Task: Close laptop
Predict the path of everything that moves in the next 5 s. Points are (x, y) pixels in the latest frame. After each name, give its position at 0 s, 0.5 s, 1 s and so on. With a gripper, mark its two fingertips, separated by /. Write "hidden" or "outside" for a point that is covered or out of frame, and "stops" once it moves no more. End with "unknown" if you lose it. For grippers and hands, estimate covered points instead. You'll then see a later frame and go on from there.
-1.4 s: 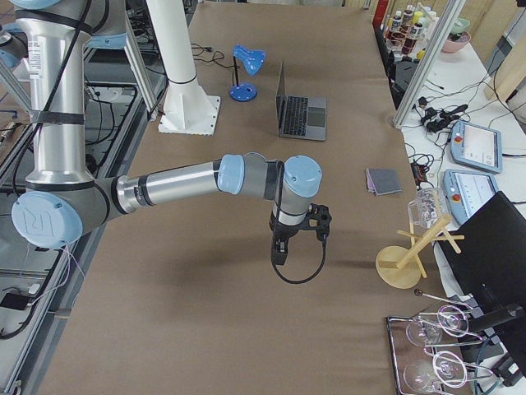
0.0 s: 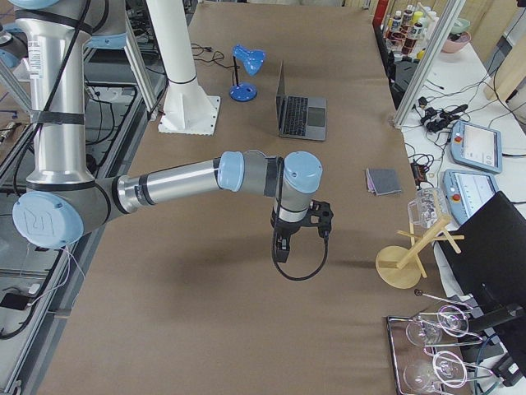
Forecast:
robot's left gripper: outside outside outside outside/(314, 4) (311, 25)/(315, 30) (299, 46)/(302, 48) (285, 59)/(285, 59) (272, 63)/(272, 63) (269, 67)/(269, 67) (267, 70)/(267, 70) (267, 72)/(267, 72)
robot's right gripper: (279, 230)/(278, 258) (280, 229)/(279, 257) (284, 225)/(283, 253) (312, 191)/(313, 216) (312, 146)/(311, 168) (293, 120)/(292, 138) (272, 122)/(272, 123) (260, 119)/(260, 119) (254, 111)/(254, 111) (255, 102)/(255, 102) (263, 101)/(263, 101)

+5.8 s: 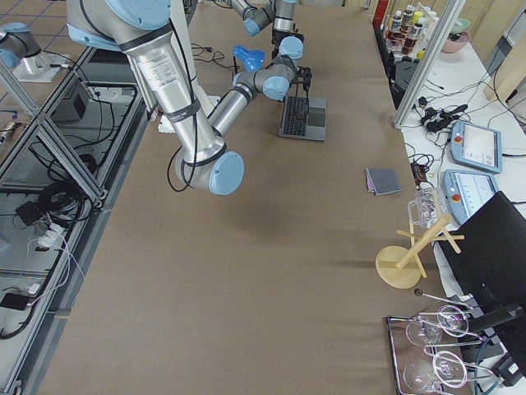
robot's left gripper: (274, 76)/(274, 76) (287, 74)/(287, 74) (301, 84)/(301, 84) (308, 90)/(308, 90) (313, 96)/(313, 96) (315, 100)/(315, 100) (316, 100)/(316, 100) (317, 100)/(317, 100) (319, 97)/(320, 97) (321, 74)/(327, 78) (323, 26)/(326, 35)
robot's right gripper: (278, 99)/(278, 99) (289, 101)/(289, 101) (298, 103)/(298, 103) (306, 110)/(306, 110) (311, 113)/(311, 113) (314, 118)/(314, 118) (313, 123)/(313, 123) (312, 125)/(312, 125) (320, 110)/(320, 110) (336, 99)/(335, 107) (346, 120)/(347, 139)

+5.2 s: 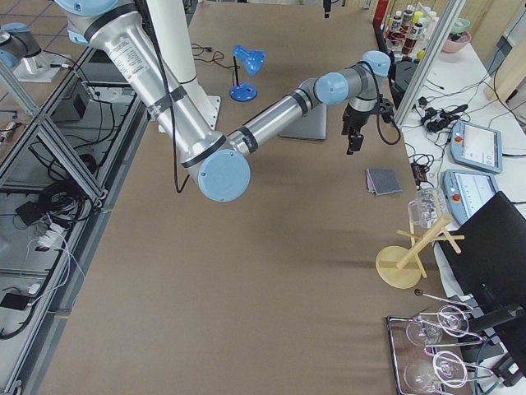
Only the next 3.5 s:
robot's left gripper: (323, 10)/(325, 20) outside/(318, 3) outside/(308, 0) outside stops
robot's right gripper: (344, 135)/(349, 153) (333, 186)/(343, 210) (309, 229)/(315, 258) (302, 239)/(306, 269) (303, 241)/(307, 271) (296, 254)/(300, 284) (292, 259)/(295, 290) (294, 259)/(297, 290)

